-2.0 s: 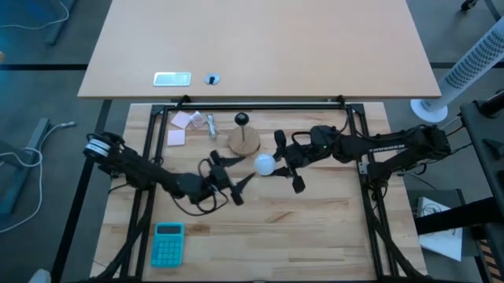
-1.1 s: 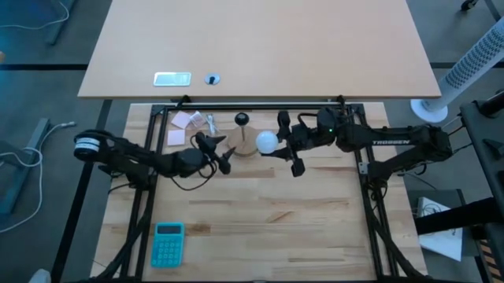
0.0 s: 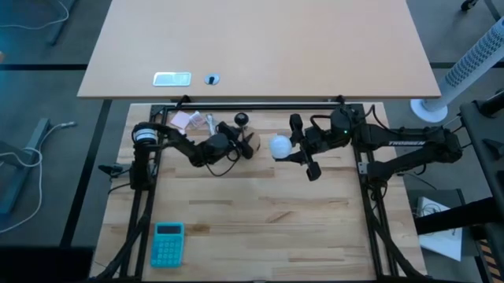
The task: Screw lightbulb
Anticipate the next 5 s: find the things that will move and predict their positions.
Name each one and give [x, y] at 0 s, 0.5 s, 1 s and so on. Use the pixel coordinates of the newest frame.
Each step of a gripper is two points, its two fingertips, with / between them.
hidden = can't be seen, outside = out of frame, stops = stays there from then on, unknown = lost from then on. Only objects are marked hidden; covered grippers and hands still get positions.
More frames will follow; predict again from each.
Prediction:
white lightbulb: [280, 147] [280, 150] [276, 158] [267, 157] [261, 152] stops
lamp socket stand with round wooden base: [243, 135] [245, 140] [253, 159] [259, 173] stops
white plug in clear wrap: [197, 119] [199, 121] [214, 129] [224, 136] stops
bundled white cable: [212, 126] [214, 127] [227, 140] [235, 149] stops
robot's left gripper: [248, 128]/[253, 133] [247, 134]/[248, 135] [259, 158]/[259, 160] [264, 171]/[265, 174] [261, 168]/[264, 177] [261, 164]/[265, 177] [259, 163]/[262, 176] [254, 165]/[257, 179] [245, 171]/[246, 185] [230, 162]/[232, 177] [233, 153]/[237, 169]
robot's right gripper: [276, 158]/[274, 153] [276, 161]/[274, 156] [276, 168]/[275, 163] [265, 172]/[263, 167] [259, 160]/[259, 156] [259, 158]/[258, 154] [258, 160]/[258, 156] stops

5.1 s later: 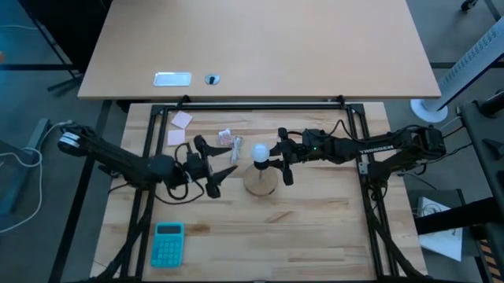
white lightbulb: [260, 153] [260, 153] [260, 153] [260, 152] [260, 151] [260, 150] [260, 151] [262, 151] [274, 159] [285, 191] [279, 212]
robot's left gripper: [233, 150]/[238, 166] [236, 155]/[238, 173] [244, 144]/[252, 160] [260, 145]/[267, 161] [259, 138]/[267, 154] [254, 136]/[262, 152] [255, 138]/[262, 155] [250, 144]/[257, 161] [238, 159]/[242, 176] [230, 179]/[233, 195] [241, 206]/[245, 222]
robot's right gripper: [260, 162]/[259, 158] [260, 162]/[259, 158] [260, 162]/[259, 158] [260, 161]/[260, 157] [259, 159]/[259, 155] [259, 158]/[259, 154] [259, 160]/[259, 156] [260, 160]/[260, 156] [270, 163]/[270, 158] [293, 205]/[291, 201] [283, 220]/[283, 216]

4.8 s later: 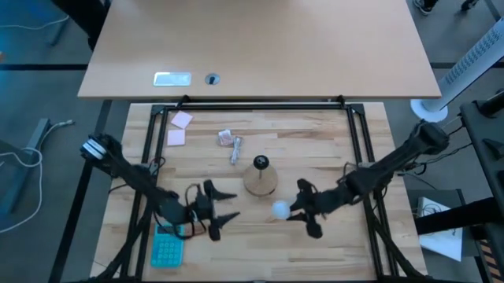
white lightbulb: [281, 210] [277, 216] [273, 222] [268, 226] [261, 225] [257, 224] [256, 223] [256, 222] [256, 222] [256, 222] [254, 218]
robot's left gripper: [238, 197]/[240, 213] [241, 211]/[244, 226] [248, 218]/[250, 236] [251, 212]/[255, 233] [255, 216]/[255, 239] [261, 213]/[262, 238] [261, 209]/[263, 234] [261, 211]/[263, 232] stops
robot's right gripper: [287, 218]/[287, 214] [288, 224]/[288, 221] [281, 227]/[281, 223] [278, 225]/[278, 221] [264, 228]/[263, 223] [260, 226]/[260, 222] [258, 227]/[257, 222] [257, 227]/[256, 222] [257, 227]/[256, 222] [257, 228]/[256, 222] [257, 232]/[256, 218]

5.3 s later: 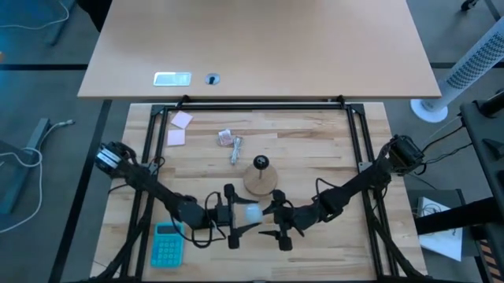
white lightbulb: [253, 214] [251, 190] [253, 159] [258, 149] [260, 153] stops
robot's left gripper: [259, 204]/[262, 223] [256, 178]/[261, 197] [258, 145]/[265, 162] [263, 140]/[270, 155] [263, 144]/[270, 159] [265, 145]/[271, 160] [269, 146]/[272, 162] [267, 146]/[270, 162] stops
robot's right gripper: [259, 232]/[257, 217] [266, 217]/[266, 202] [279, 201]/[279, 188] [276, 204]/[277, 190] [276, 202]/[277, 188] [276, 202]/[277, 189] [278, 210]/[277, 196] [274, 211]/[273, 194] [273, 209]/[272, 193] [276, 205]/[274, 186] [275, 205]/[273, 187]

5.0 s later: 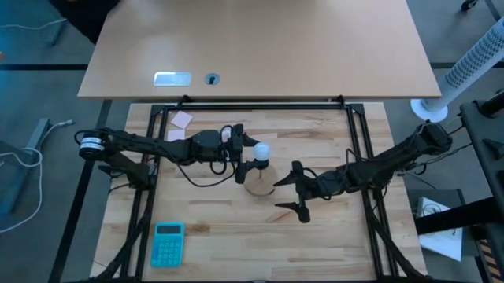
robot's right gripper: [275, 204]/[273, 187] [270, 178]/[272, 161] [266, 164]/[269, 145] [259, 162]/[262, 144] [246, 152]/[248, 135] [245, 147]/[246, 134] [241, 143]/[242, 136] [248, 142]/[248, 138] [247, 145]/[247, 145] [246, 148]/[246, 148] [250, 148]/[250, 148]

